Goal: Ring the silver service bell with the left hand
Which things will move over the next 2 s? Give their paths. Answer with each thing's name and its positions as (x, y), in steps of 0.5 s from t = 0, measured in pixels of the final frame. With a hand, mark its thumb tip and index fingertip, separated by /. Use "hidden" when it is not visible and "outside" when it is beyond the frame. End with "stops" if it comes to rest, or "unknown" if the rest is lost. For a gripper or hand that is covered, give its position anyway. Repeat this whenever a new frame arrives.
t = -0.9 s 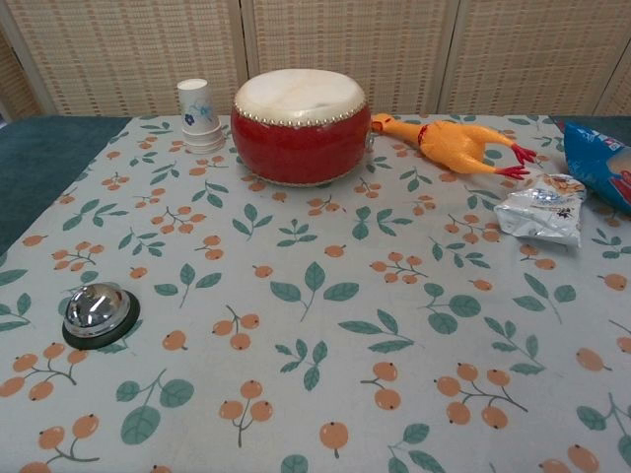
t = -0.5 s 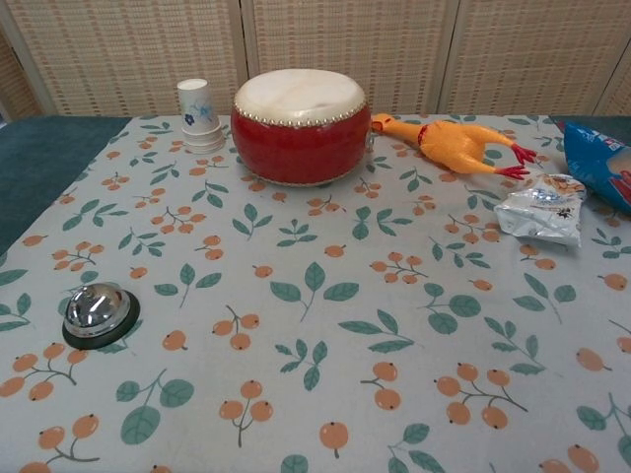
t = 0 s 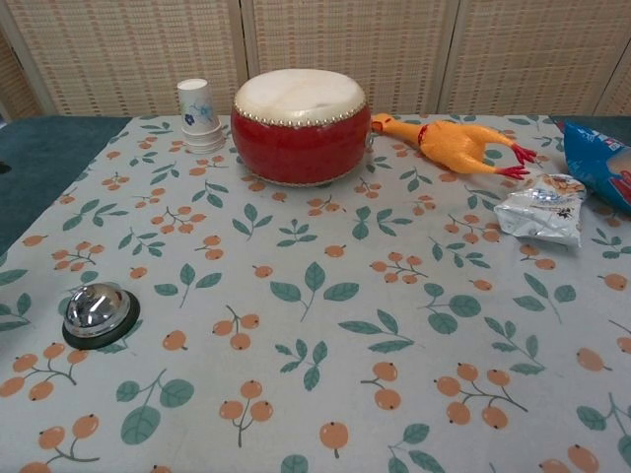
black and silver robot hand: outside (74, 277)/(151, 234) (96, 293)/(167, 253) (84, 283)/(145, 245) (0, 222)/(30, 178)

